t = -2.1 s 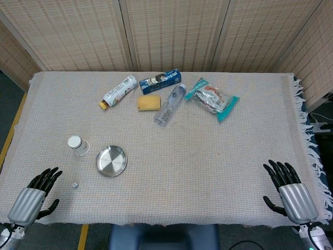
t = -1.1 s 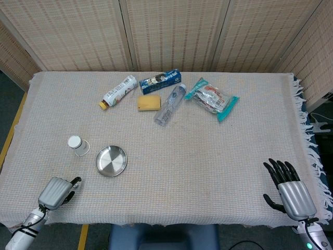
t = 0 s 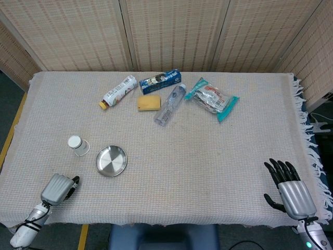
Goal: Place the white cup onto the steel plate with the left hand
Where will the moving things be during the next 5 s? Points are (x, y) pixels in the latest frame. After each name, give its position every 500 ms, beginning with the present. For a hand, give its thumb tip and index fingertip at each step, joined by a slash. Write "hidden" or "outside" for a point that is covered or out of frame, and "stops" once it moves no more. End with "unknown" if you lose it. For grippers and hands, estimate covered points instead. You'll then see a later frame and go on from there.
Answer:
small white die: (75, 185) (76, 185) (92, 172) (111, 161) (117, 167) stops
left robot hand: (74, 188)/(78, 182) (75, 188)/(79, 182) (91, 175)/(94, 169) (110, 164)/(114, 157) (108, 164)/(119, 144) (84, 158)/(90, 134) (81, 152)/(86, 127) (81, 150)/(86, 131) (82, 149)/(86, 137) (81, 148)/(84, 139) (90, 151)/(93, 143)

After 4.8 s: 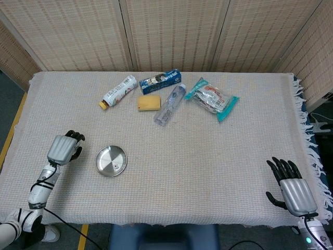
small white die: (117, 167) (117, 167) hidden hidden hidden hidden hidden hidden hidden (111, 161) (111, 161)
white paper cup: (73, 146) (99, 156) (108, 161) (109, 162) (105, 160) (107, 162) (106, 158) (108, 162) (104, 158) (100, 157) (82, 161)
left robot hand: (81, 147)/(84, 140) (103, 156)/(106, 148) (114, 161)/(117, 154) (116, 163)/(119, 156) (111, 160)/(113, 154) (114, 162)/(117, 156) (111, 157)/(113, 152) (115, 162)/(118, 157) (109, 158)/(111, 153) (104, 156)/(105, 152) (87, 160)/(88, 155)

